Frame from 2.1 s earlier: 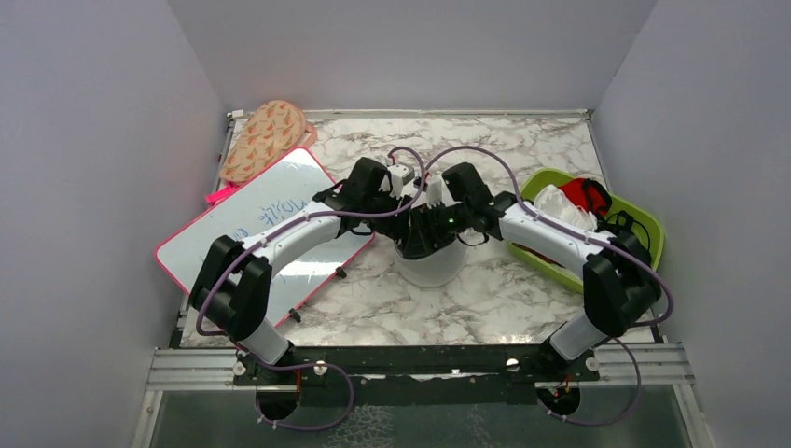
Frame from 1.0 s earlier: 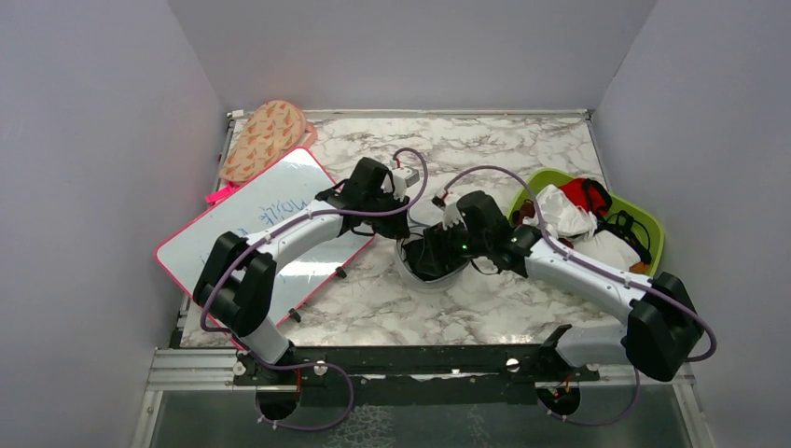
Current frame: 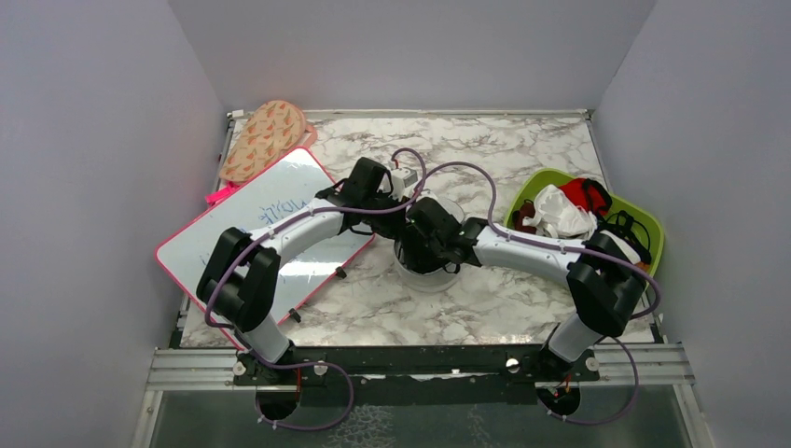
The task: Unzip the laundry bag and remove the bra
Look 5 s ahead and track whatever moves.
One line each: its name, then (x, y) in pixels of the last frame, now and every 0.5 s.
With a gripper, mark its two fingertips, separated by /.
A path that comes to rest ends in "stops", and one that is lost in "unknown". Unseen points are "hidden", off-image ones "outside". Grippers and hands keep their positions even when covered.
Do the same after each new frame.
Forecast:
black bra: (426, 256) (428, 254) (439, 233) (462, 198) (515, 157) (545, 158) (597, 155) (645, 167) (588, 212) (586, 221) (586, 223)
robot's right gripper: (407, 257)/(431, 250) (420, 245)/(422, 244) (426, 227)/(427, 226) (442, 183)/(444, 182) (526, 140)/(528, 139) (537, 147)/(540, 147) (591, 130)/(593, 131) (642, 141)/(644, 142) (584, 209)/(587, 210) (569, 171)/(599, 191) (489, 167)/(515, 163)

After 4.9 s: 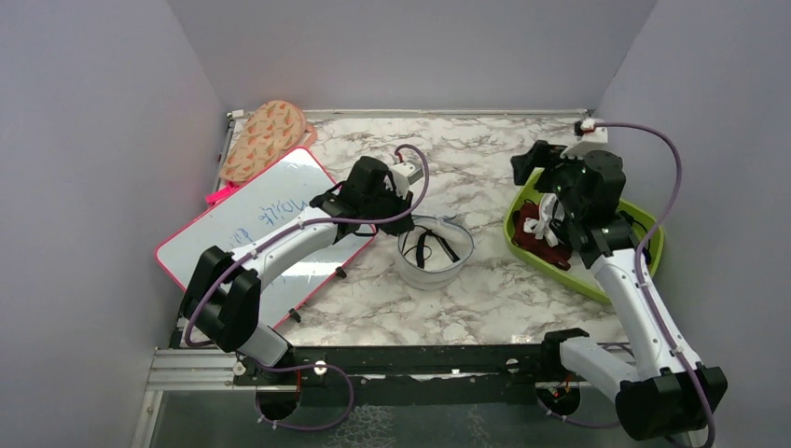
white bra with black straps: (431, 250) (430, 250) (429, 251) (425, 251) (425, 251) (426, 248) (432, 242) (460, 217) (523, 176) (545, 138) (622, 167)
robot's right gripper: (512, 158)/(544, 160) (421, 258)/(430, 241) (417, 272)/(423, 261) (408, 265)/(417, 251) (401, 267)/(415, 251) (416, 244)/(417, 243) (433, 222)/(435, 221) (482, 164)/(484, 162) (543, 124)/(546, 124) (560, 101)/(562, 101) (638, 131)/(640, 132)

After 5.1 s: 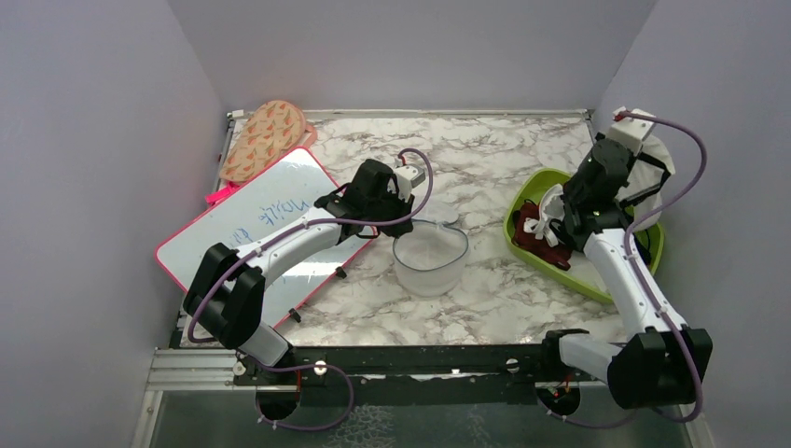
white bra with black straps: (641, 177) (623, 226) (624, 229) stops
robot's left gripper: (412, 227)/(413, 228) (412, 227)/(414, 228) (412, 227)/(414, 228) (402, 218)/(420, 231) (385, 208)/(415, 229) (389, 219)/(413, 235) (378, 201)/(410, 220) stops
robot's right gripper: (631, 148)/(633, 149) (603, 204)/(605, 206) (603, 208)/(621, 230) (586, 163)/(619, 190) (456, 192)/(494, 185) (437, 185)/(469, 179) (433, 197)/(462, 187) (436, 208)/(457, 200) (442, 191)/(443, 190) (437, 173)/(449, 168) (429, 191)/(447, 184)

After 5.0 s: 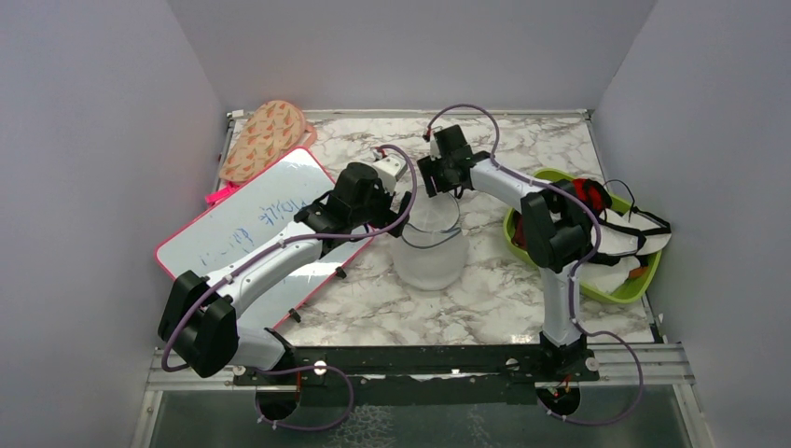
white mesh laundry bag: (429, 239) (430, 241) (430, 241) (431, 244) (430, 251) (428, 253) (421, 254) (414, 256) stops
robot's left gripper: (377, 199)/(409, 217) (377, 199)/(409, 218) (378, 200)/(409, 219) (380, 202)/(412, 221) (391, 196)/(416, 211) (414, 208)/(420, 213) (414, 212)/(416, 214) (403, 217)/(405, 219) (416, 252)/(417, 255) (413, 270)/(414, 283) (408, 237)/(419, 273)
robot's right gripper: (429, 191)/(447, 184) (431, 196)/(441, 192) (440, 193)/(441, 193) (451, 180)/(453, 180) (445, 190)/(447, 189) (440, 189)/(441, 188) (431, 196)/(445, 184) (455, 169)/(484, 146) (465, 176)/(496, 155) stops

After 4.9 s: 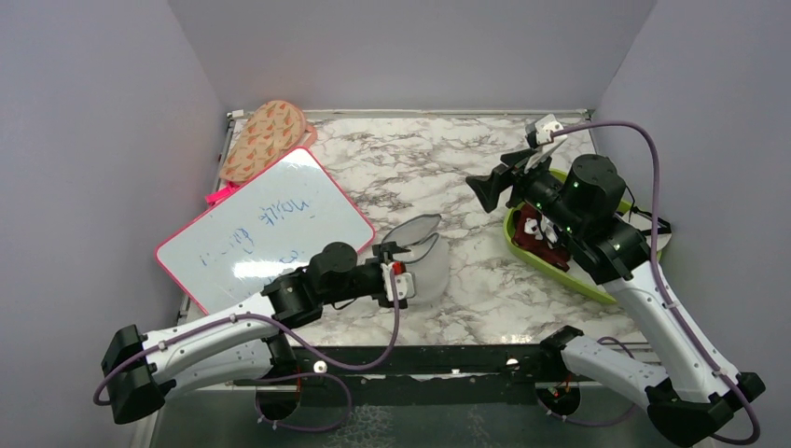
white mesh laundry bag: (414, 261) (410, 256) (412, 255) (412, 254) (412, 250) (415, 243) (421, 247) (420, 244) (429, 243) stops
robot's left gripper: (412, 253)/(417, 283) (409, 168)/(441, 188) (395, 188)/(426, 197) (378, 205)/(394, 209) (389, 209)/(391, 209) (394, 184)/(396, 185) (405, 203)/(414, 207) (375, 181)/(406, 190) (373, 193)/(402, 202) (378, 213)/(390, 216) (374, 210)/(385, 213)
robot's right gripper: (468, 177)/(499, 156) (467, 179)/(498, 159) (471, 182)/(502, 162) (467, 186)/(497, 166) (465, 189)/(495, 169) (448, 218)/(473, 204) (443, 235)/(469, 232) (429, 236)/(459, 232) (461, 239)/(468, 238) (468, 232)/(475, 231) (465, 234)/(473, 233)

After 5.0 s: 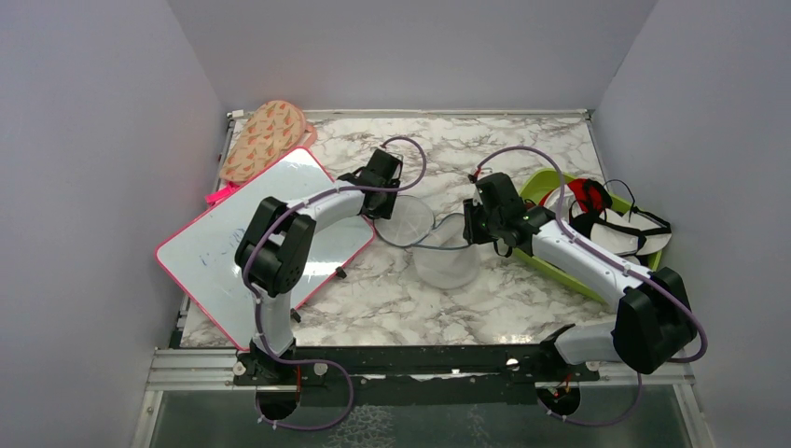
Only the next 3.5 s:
white mesh laundry bag: (431, 243) (433, 243) (442, 243) (436, 245) (440, 256) (450, 270) (445, 265) (440, 257)
robot's left gripper: (374, 210)/(384, 212) (379, 211)/(381, 212) (402, 200)/(404, 201) (401, 199)/(404, 201) (425, 233)/(427, 235) (454, 274)/(456, 275) (444, 266)/(463, 286) (417, 186)/(449, 206)
robot's right gripper: (465, 234)/(473, 233) (463, 238)/(471, 237) (453, 238)/(461, 236) (430, 232)/(447, 228) (478, 192)/(515, 186) (500, 199)/(538, 191) (502, 205)/(541, 192) (512, 193)/(554, 176)

